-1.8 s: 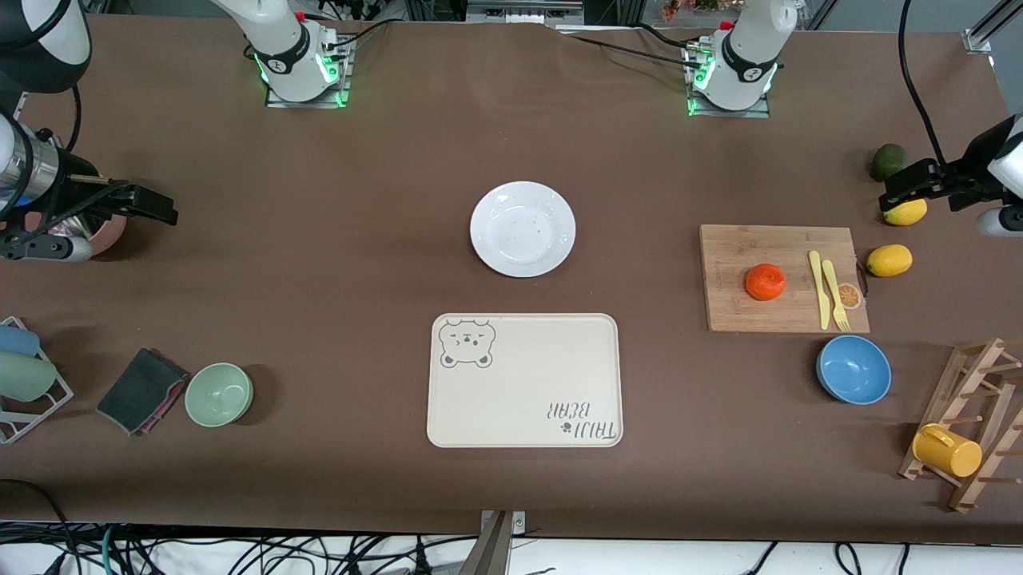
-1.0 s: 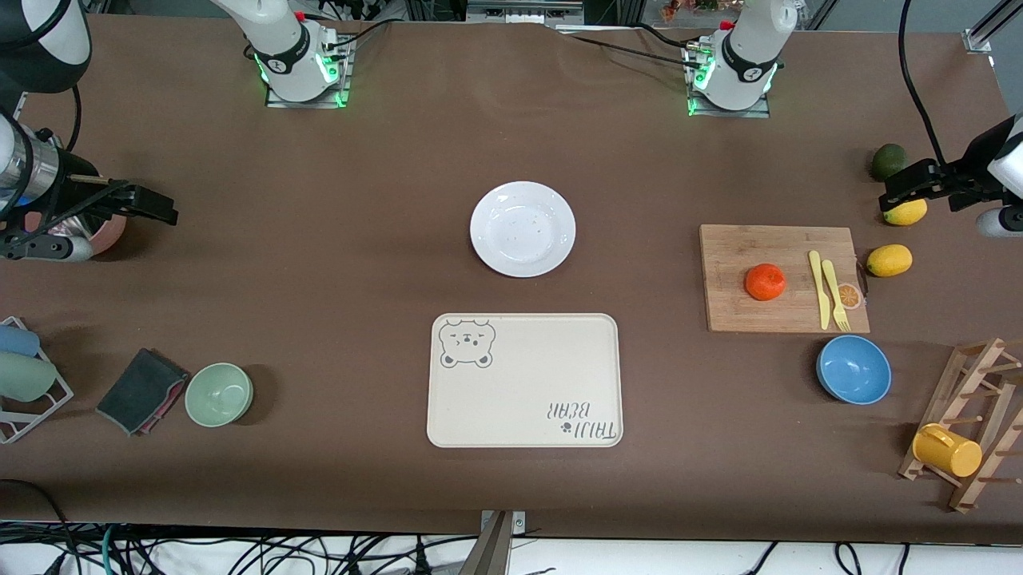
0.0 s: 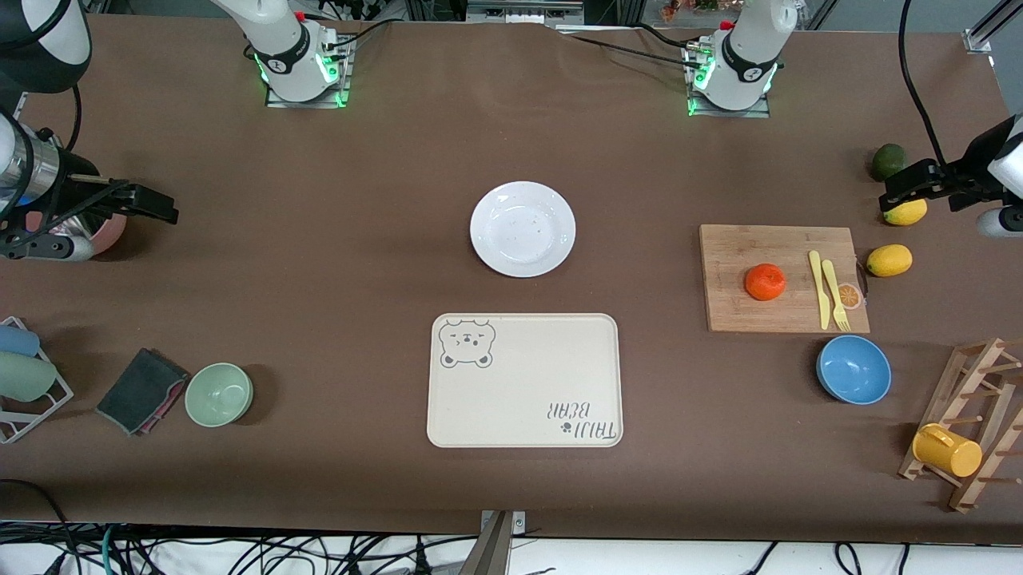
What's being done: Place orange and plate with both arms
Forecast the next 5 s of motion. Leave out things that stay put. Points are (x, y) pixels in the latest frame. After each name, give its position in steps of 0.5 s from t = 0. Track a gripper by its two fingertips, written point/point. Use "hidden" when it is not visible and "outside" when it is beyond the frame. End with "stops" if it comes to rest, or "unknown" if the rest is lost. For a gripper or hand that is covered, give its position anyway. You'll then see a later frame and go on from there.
orange: (766, 283) (766, 283) (766, 283) (766, 283) (766, 283) (766, 283) (766, 283) (766, 283) (766, 282) (747, 276) (668, 255)
robot's left gripper: (884, 204)/(948, 204) (884, 204)/(948, 204) (864, 236)/(922, 235) (823, 263)/(873, 261) (783, 267)/(827, 266) (758, 274)/(799, 273) (750, 280)/(790, 280) (747, 286)/(786, 285) (749, 286)/(781, 286) (742, 280)/(776, 283) (643, 253)/(676, 253)

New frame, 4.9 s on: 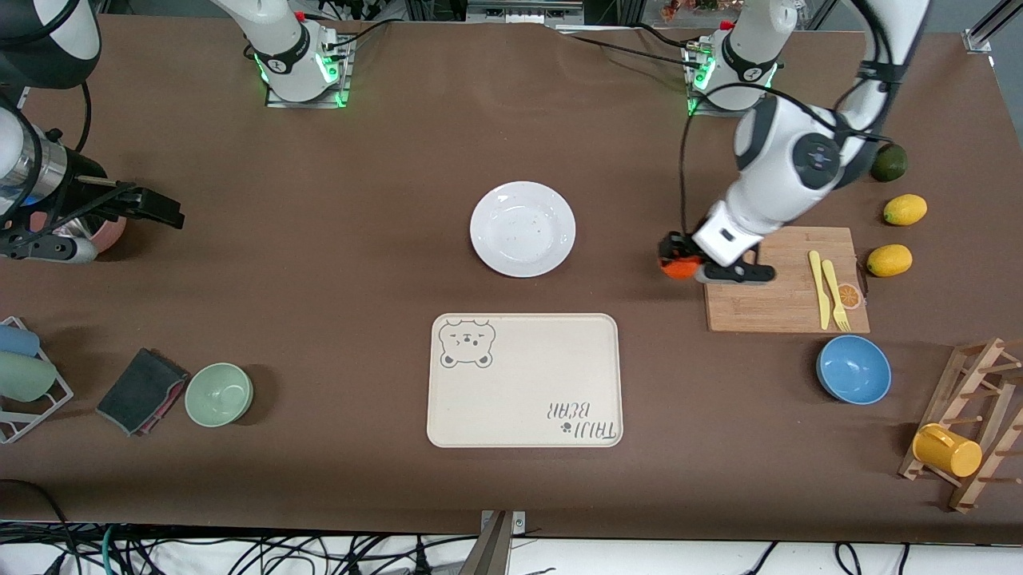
orange: (681, 260) (610, 231) (539, 202) (526, 213) (527, 221) (517, 227) (505, 234) (499, 228) (505, 217) stops
robot's left gripper: (663, 260)/(696, 262) (562, 207)/(595, 208) (511, 190)/(542, 190) (515, 214)/(544, 212) (512, 218)/(541, 215) (518, 230)/(550, 226) (530, 235)/(568, 229) (577, 256)/(616, 245) (660, 289)/(695, 270) (723, 264)/(764, 241) (834, 249)/(888, 233)
robot's right gripper: (120, 216)/(178, 223) (120, 216)/(178, 223) (120, 216)/(178, 222) (119, 215)/(177, 222) (119, 215)/(177, 222) (119, 215)/(177, 222) (119, 215)/(177, 222) (127, 214)/(184, 221) (216, 229)/(265, 229) (301, 249)/(340, 246) (359, 241)/(388, 232)

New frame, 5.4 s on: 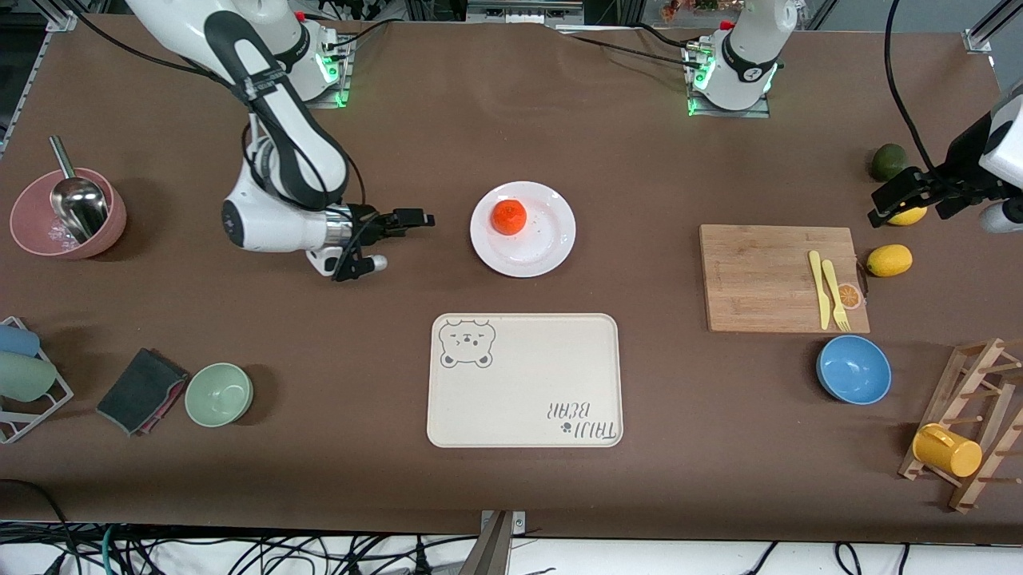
orange: (508, 217) (508, 217) (508, 217) (508, 217) (508, 217) (515, 217) (528, 222) (538, 235) (534, 257) (527, 277) (529, 297)
white plate: (523, 228) (523, 228) (523, 228) (523, 228) (523, 228) (527, 232) (531, 234) (532, 242) (527, 262) (520, 282) (521, 301)
robot's left gripper: (874, 220)/(936, 213) (862, 199)/(926, 194) (862, 198)/(926, 194) (860, 197)/(924, 194) (859, 197)/(924, 194) (852, 196)/(917, 194) (852, 196)/(917, 194) (852, 196)/(917, 194) (853, 197)/(918, 196) (859, 205)/(924, 202) (864, 207)/(928, 203)
robot's right gripper: (405, 231)/(432, 221) (439, 238)/(466, 231) (454, 244)/(481, 237) (464, 243)/(486, 237) (474, 243)/(482, 241) (477, 241)/(482, 240) (483, 241)/(485, 240) (483, 244)/(485, 243) (478, 263)/(480, 262) (471, 278)/(473, 277) (470, 294)/(471, 294)

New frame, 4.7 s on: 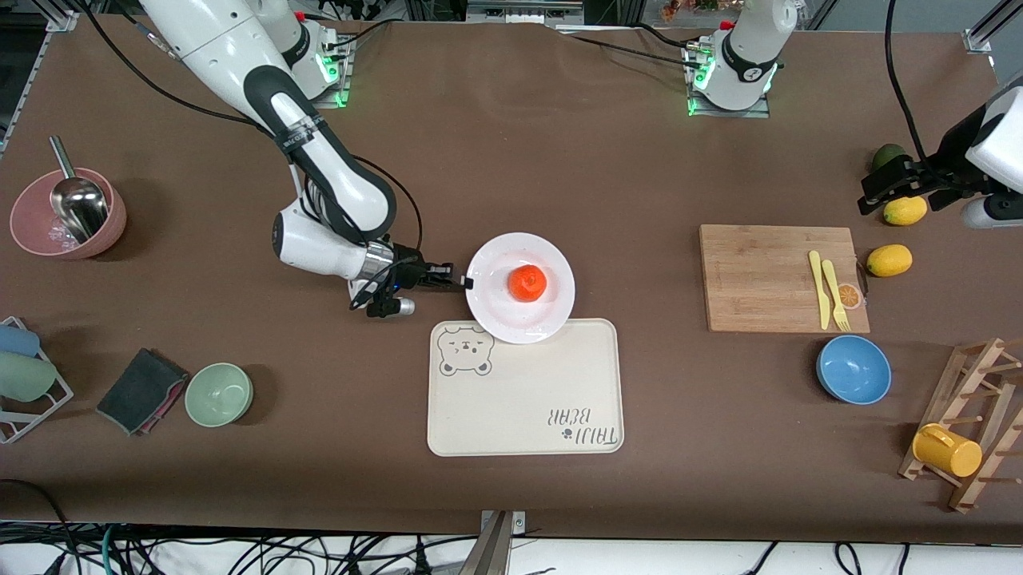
orange: (527, 283) (529, 307) (529, 351) (528, 364) (526, 377) stops
white plate: (519, 287) (521, 310) (519, 355) (519, 368) (518, 381) stops
robot's right gripper: (470, 284)/(471, 284) (467, 303)/(468, 302) (467, 344)/(468, 344) (467, 368)/(468, 368) (466, 370)/(471, 371) (447, 374)/(465, 375) (445, 378)/(465, 376) (392, 344)/(416, 333) (319, 308)/(347, 290) (263, 278)/(299, 258) (207, 242)/(258, 230)

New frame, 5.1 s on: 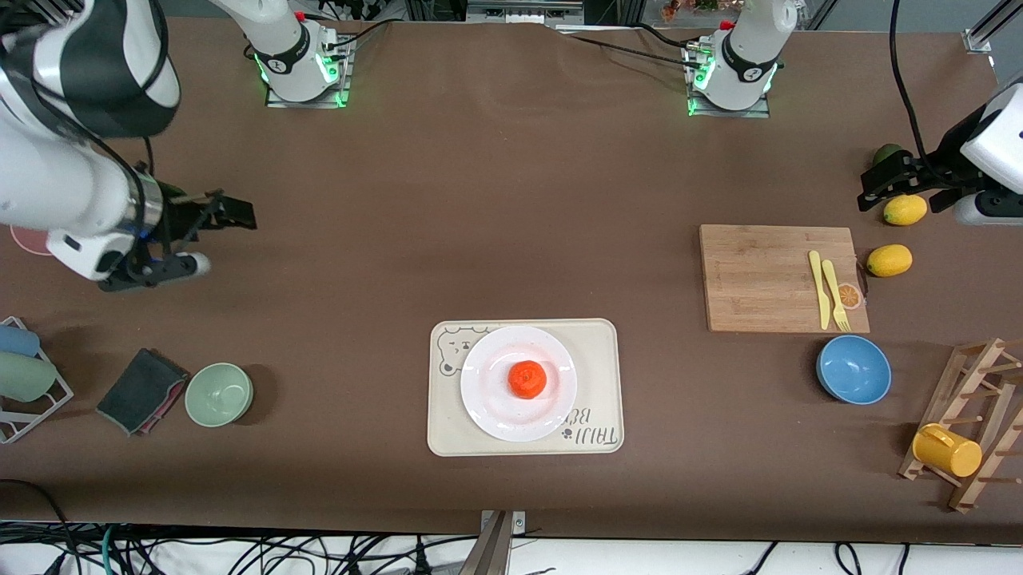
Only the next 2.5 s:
robot's right gripper: (198, 235)/(251, 224) (147, 186)/(209, 188) (106, 178)/(168, 186) (90, 182)/(151, 189) (91, 190)/(153, 197) (92, 192)/(154, 198)

